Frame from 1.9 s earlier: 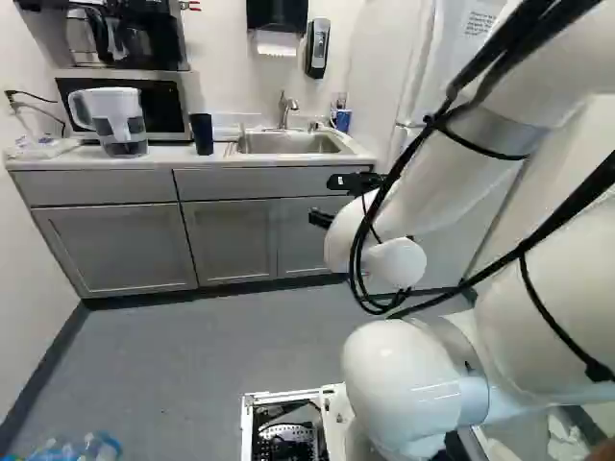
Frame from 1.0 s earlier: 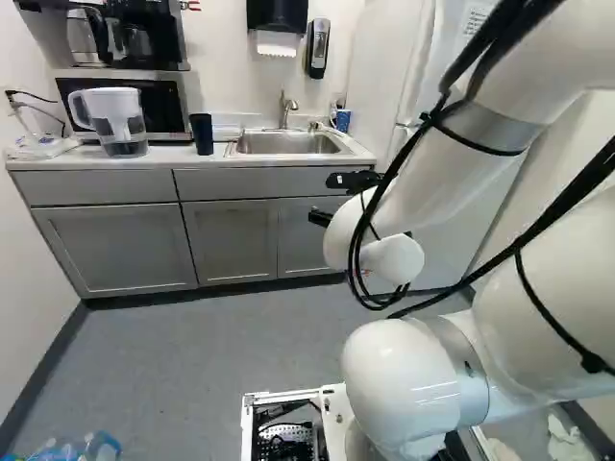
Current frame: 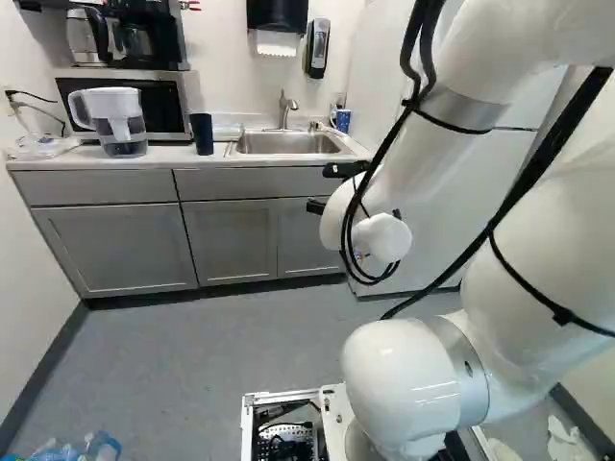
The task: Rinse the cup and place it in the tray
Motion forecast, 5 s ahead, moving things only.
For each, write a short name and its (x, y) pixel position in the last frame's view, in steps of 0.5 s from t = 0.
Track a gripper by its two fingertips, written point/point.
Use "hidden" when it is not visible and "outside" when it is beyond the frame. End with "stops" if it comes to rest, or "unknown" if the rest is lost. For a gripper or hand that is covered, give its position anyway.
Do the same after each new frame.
black robot gripper: (309, 202)/(374, 201) (308, 190)/(372, 189) (308, 177)/(372, 176) (307, 168)/(371, 167) (306, 159)/(369, 158) (305, 150)/(368, 149) (303, 141)/(367, 141) (301, 133)/(365, 133) (299, 125)/(362, 125) (296, 117)/(360, 117) (294, 111)/(358, 111)

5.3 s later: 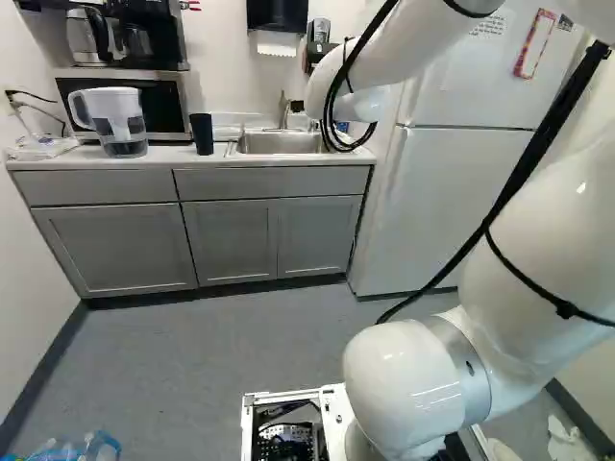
metal faucet handle: (283, 97) (283, 97) (283, 97) (281, 97) (278, 97) (279, 98) (281, 99) (282, 100) (299, 101) (321, 103) (337, 104)

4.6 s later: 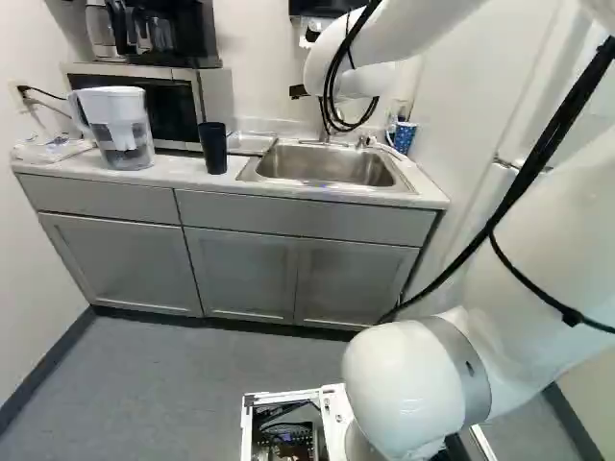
metal faucet handle: (326, 103) (340, 104) (353, 105) (367, 107) stops
black robot gripper: (292, 95)/(357, 95) (292, 95)/(357, 95) (292, 95)/(357, 95) (292, 95)/(357, 95) (292, 95)/(356, 95) (296, 95)/(357, 95) (303, 97)/(362, 97) (311, 99)/(367, 99) (319, 101)/(372, 101) (322, 102)/(373, 102) (325, 104)/(375, 104)

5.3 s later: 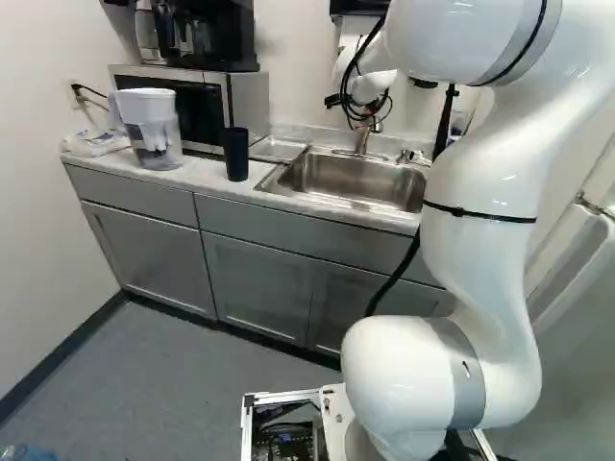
black robot gripper: (327, 105)/(376, 105) (326, 103)/(374, 103) (326, 101)/(374, 101) (327, 100)/(375, 100) (328, 99)/(377, 99) (330, 97)/(378, 98) (329, 97)/(378, 98) (326, 99)/(376, 99) (325, 97)/(376, 97) (327, 93)/(380, 94) (333, 95)/(388, 96)

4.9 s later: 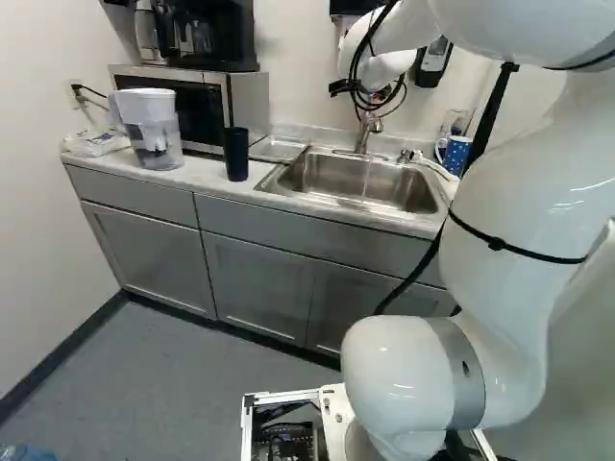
black robot gripper: (332, 93)/(386, 94) (339, 101)/(397, 102) (347, 111)/(406, 112) (354, 122)/(414, 123) (357, 133)/(419, 133) (356, 138)/(420, 137) (352, 137)/(417, 136) (345, 131)/(410, 131) (334, 122)/(399, 122) (321, 112)/(386, 112) (307, 102)/(373, 102)

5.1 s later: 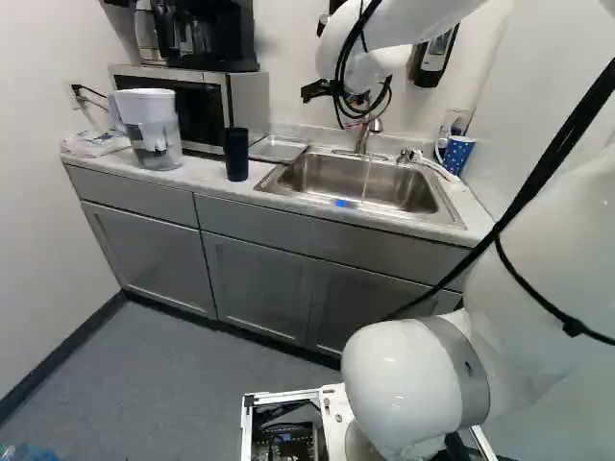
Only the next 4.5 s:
black robot gripper: (305, 100)/(370, 100) (289, 93)/(355, 93) (273, 91)/(338, 91) (256, 88)/(321, 88) (239, 85)/(305, 85) (220, 87)/(285, 86) (205, 87)/(271, 85) (206, 99)/(271, 96) (206, 111)/(271, 107) (208, 124)/(270, 119)

